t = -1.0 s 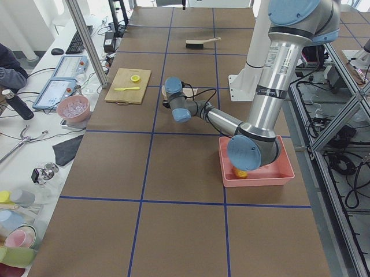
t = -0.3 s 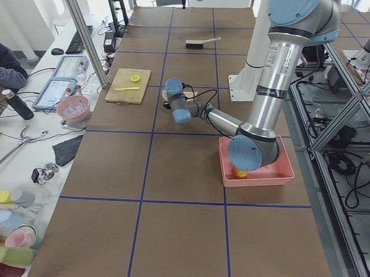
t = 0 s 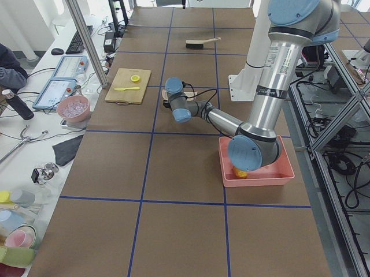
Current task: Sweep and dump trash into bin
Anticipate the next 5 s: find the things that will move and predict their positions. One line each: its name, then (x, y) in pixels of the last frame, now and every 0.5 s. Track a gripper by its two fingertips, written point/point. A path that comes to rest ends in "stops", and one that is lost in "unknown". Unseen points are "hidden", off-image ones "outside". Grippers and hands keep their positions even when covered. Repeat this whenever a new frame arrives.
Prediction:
robot's left gripper: (172, 109)/(181, 110) (171, 105)/(185, 107) (157, 111)/(173, 111) (148, 143)/(164, 137) (151, 186)/(165, 172) (156, 199)/(165, 181) (160, 201)/(163, 181) (159, 202)/(161, 182) (160, 206)/(162, 185) stops

